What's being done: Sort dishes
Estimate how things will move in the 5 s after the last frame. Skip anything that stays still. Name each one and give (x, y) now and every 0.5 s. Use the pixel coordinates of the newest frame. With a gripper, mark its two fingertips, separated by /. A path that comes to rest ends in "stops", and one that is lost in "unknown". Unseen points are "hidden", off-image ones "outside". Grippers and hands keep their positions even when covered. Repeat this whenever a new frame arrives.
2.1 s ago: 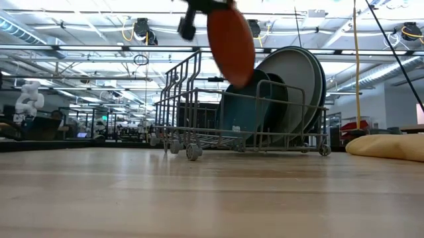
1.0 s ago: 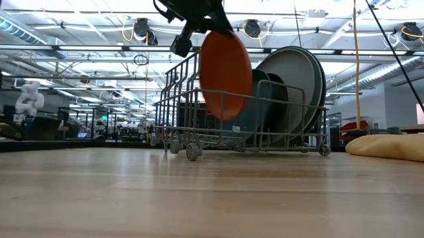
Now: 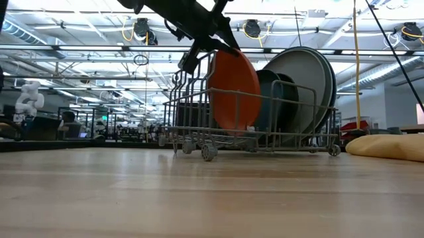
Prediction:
orange plate: (234, 92) (237, 89) (241, 86) (233, 94) (237, 93) (227, 75) (230, 73) (234, 72) (237, 73) (242, 79) (246, 81)
robot's left gripper: (239, 54)/(240, 52) (237, 60)/(244, 48) (235, 51)/(244, 33) (229, 57)/(241, 39) (233, 53)/(240, 43) (242, 35)/(242, 35) (245, 32)/(245, 32) (245, 32)/(246, 32) (245, 35)/(245, 35) (251, 34)/(251, 34) (255, 45)/(255, 45)

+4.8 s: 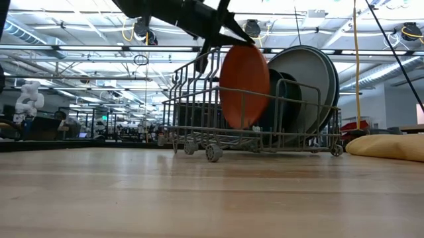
orange plate: (244, 86) (249, 73) (243, 70) (232, 65) (232, 76) (240, 67) (246, 63) (247, 75) (252, 67) (257, 60) (253, 75)
robot's left gripper: (254, 43)/(254, 42) (257, 28)/(257, 28) (254, 22)/(254, 22) (246, 17)/(246, 17) (245, 28)/(245, 28) (252, 21)/(252, 21) (255, 17)/(255, 17) (259, 23)/(259, 23) (260, 1)/(260, 1) (269, 15)/(269, 15) (270, 30)/(270, 30)

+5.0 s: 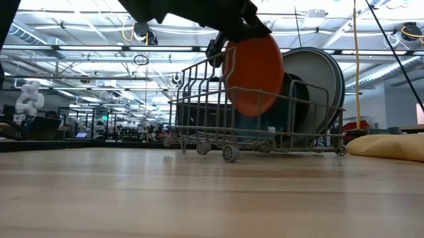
orange plate: (253, 75) (244, 88) (241, 91) (238, 93) (235, 94) (232, 95) stops
grey wire dish rack: (256, 114) (252, 113) (250, 113) (248, 112) (248, 112) (247, 112) (246, 112) (247, 111) (249, 111) (251, 111) (253, 111)
robot's left gripper: (270, 30)/(270, 30) (266, 46)/(266, 46) (263, 51)/(263, 51) (261, 57)/(262, 56) (257, 64)/(272, 44) (261, 62)/(276, 40) (252, 80)/(269, 59) (248, 90)/(267, 70) (250, 90)/(269, 71) stops
robot's right gripper: outside outside outside outside outside outside outside outside outside outside (243, 1)/(243, 1)

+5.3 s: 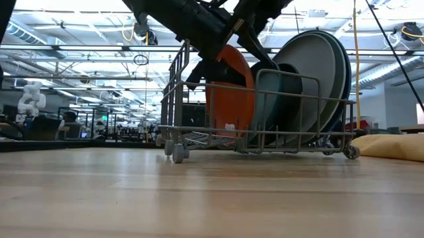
orange plate: (230, 95) (230, 95) (231, 95) (233, 94) (228, 93) (216, 93) (211, 90) (193, 86) (189, 86) stops
grey wire dish rack: (255, 110) (255, 110) (259, 110) (269, 109) (271, 108) (264, 107) (256, 106) (231, 104) (227, 104) stops
robot's left gripper: (254, 86)/(273, 67) (254, 86)/(272, 67) (254, 86)/(272, 68) (257, 83)/(275, 63) (233, 74)/(256, 50) (222, 81)/(249, 53) (215, 76)/(239, 47) (194, 66)/(214, 38) (179, 58)/(193, 35) (166, 35)/(174, 8) outside
robot's right gripper: (241, 20)/(241, 20) (222, 47)/(222, 47) (216, 51)/(216, 51) (222, 58)/(222, 58) (225, 60)/(225, 60) (223, 57)/(223, 57) (207, 40)/(206, 40) (208, 40)/(208, 40) (216, 39)/(216, 39) (219, 36)/(219, 36) (223, 10)/(223, 10)

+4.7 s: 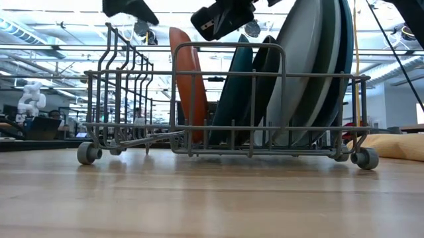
robot's left gripper: (160, 25)/outside outside outside (108, 1)/(108, 1) (100, 35)/(100, 35) (99, 54)/(99, 54) (102, 61)/(102, 61) stops
robot's right gripper: (220, 35)/(220, 35) outside outside (333, 2)/(333, 2) (353, 21)/(353, 21) (352, 49)/(352, 49) (364, 45)/(364, 45) (371, 43)/(371, 43) stops

